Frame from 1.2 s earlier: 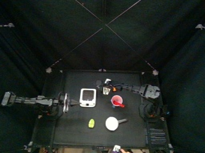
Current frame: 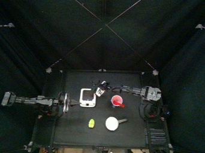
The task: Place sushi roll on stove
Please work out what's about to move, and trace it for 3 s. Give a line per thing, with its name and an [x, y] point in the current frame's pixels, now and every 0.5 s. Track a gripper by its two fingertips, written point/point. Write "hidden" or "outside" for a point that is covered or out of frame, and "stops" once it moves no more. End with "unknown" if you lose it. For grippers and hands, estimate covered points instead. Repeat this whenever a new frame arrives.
dark sushi roll: [94, 92] [92, 96] [90, 97] [89, 97] stops
right gripper: [93, 94]/[95, 90] [91, 97]/[93, 94] [89, 99]/[91, 96] [88, 99]/[90, 96] stops

